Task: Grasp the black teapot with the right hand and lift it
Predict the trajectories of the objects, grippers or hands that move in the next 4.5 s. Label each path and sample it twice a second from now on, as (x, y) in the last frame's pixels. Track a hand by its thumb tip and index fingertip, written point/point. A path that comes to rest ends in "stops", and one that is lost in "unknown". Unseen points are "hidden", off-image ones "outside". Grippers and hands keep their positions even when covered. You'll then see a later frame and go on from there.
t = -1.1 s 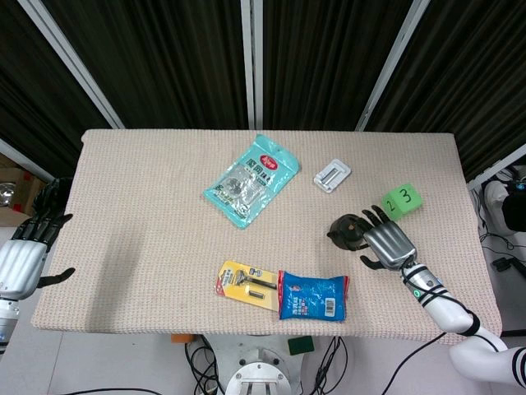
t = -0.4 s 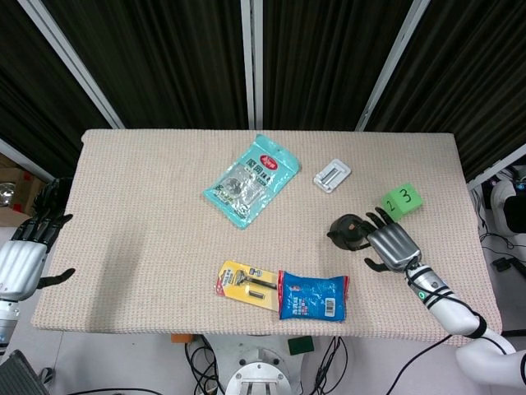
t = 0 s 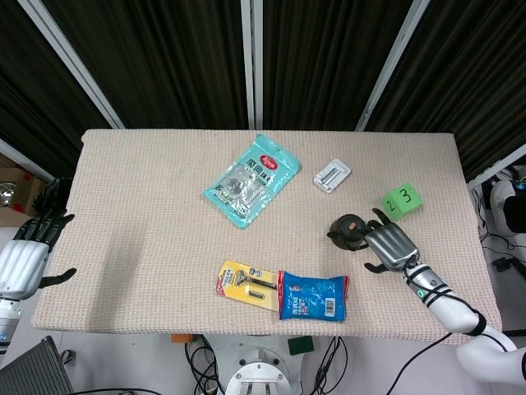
black teapot: (348, 232) (348, 232) (348, 232) (348, 233) (349, 234) (351, 238) (353, 247) (354, 243) (358, 236) (358, 235)
right robot hand: (365, 264)/(353, 234) (362, 263)/(353, 236) (358, 263)/(352, 237) (357, 266)/(351, 239) (357, 268)/(351, 240) (356, 268)/(351, 243) (355, 261)/(351, 244) (358, 251)/(356, 237) (362, 243)/(361, 230) (362, 242)/(361, 230)

